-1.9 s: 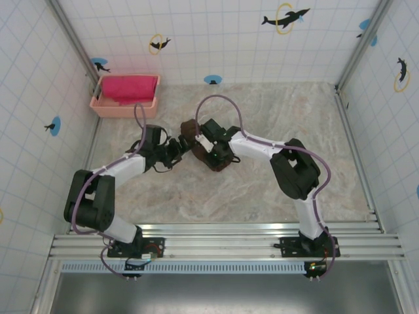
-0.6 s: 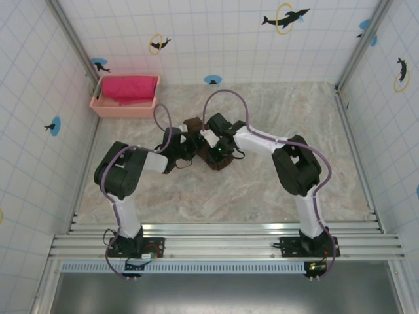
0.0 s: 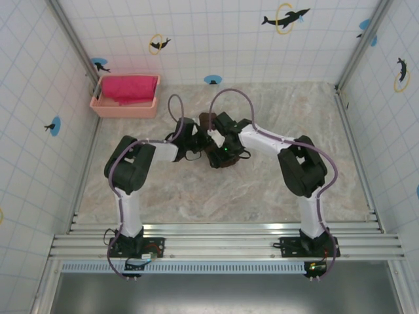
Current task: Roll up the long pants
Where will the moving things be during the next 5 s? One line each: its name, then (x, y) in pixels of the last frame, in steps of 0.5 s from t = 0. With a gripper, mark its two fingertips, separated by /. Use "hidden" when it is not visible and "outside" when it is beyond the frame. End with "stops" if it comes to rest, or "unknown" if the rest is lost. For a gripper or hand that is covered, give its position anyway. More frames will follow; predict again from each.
rolled brown pants: (215, 141) (204, 118) (193, 95) (156, 73) (132, 72) (126, 87) (129, 99) (135, 110) (139, 118) (139, 122) (139, 127)
pink plastic basket: (126, 96) (126, 96) (126, 96) (126, 96) (126, 96) (126, 96) (130, 101) (137, 109) (142, 116) (145, 120) (148, 124)
rolled magenta cloth: (129, 89) (129, 89) (129, 89) (129, 89) (129, 89) (129, 88) (134, 91) (141, 98) (148, 105) (152, 110) (156, 114)
robot's left gripper: (211, 141)/(216, 137) (204, 143)/(211, 141) (196, 108)/(199, 103) (156, 70)/(157, 65) (128, 70)/(129, 65) (126, 95)/(126, 90) (126, 99)/(127, 93) (130, 110)/(132, 104) (140, 131)/(144, 125) (138, 137)/(144, 132) (134, 138)/(141, 135)
robot's right gripper: (212, 165)/(228, 156) (241, 147)/(262, 140) (247, 152)/(268, 145) (247, 155)/(268, 147) (250, 164)/(270, 154) (253, 168)/(273, 157) (250, 167)/(269, 157) (246, 165)/(266, 155) (244, 160)/(263, 152) (244, 158)/(264, 149) (248, 160)/(269, 152)

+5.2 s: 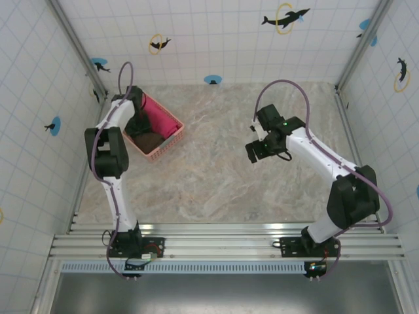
rolled brown pants: (139, 128) (178, 128) (210, 129) (212, 130) (212, 130) (209, 130) stops
pink plastic basket: (149, 126) (188, 126) (219, 126) (223, 127) (222, 127) (219, 127) stops
rolled magenta cloth: (158, 116) (197, 118) (230, 120) (234, 120) (233, 120) (229, 120) stops
robot's left gripper: (138, 137)/(146, 135) (178, 131)/(186, 130) (209, 134)/(216, 134) (210, 135)/(217, 134) (210, 135)/(217, 134) (208, 135)/(217, 133) (199, 135)/(219, 129) (184, 114)/(196, 108) (146, 120)/(169, 117) (121, 154)/(145, 155) (131, 149)/(154, 151)
robot's right gripper: (250, 157)/(271, 149) (252, 155)/(275, 147) (229, 139)/(249, 131) (221, 137)/(240, 130) (219, 139)/(238, 131) (218, 141)/(238, 132) (214, 140)/(234, 132) (213, 139)/(233, 132) (219, 137)/(240, 128) (275, 128)/(300, 121) (292, 156)/(317, 155)

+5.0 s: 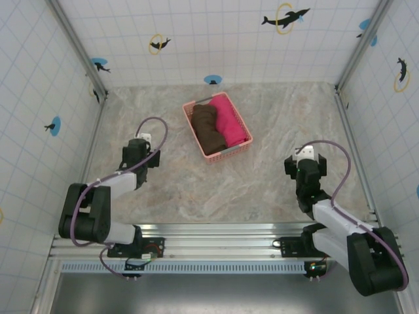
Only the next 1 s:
robot's left gripper: (131, 149)/(154, 151) (138, 142)/(160, 147) (138, 141)/(160, 145)
robot's right gripper: (292, 156)/(317, 155) (277, 150)/(299, 145) (278, 143)/(300, 139)

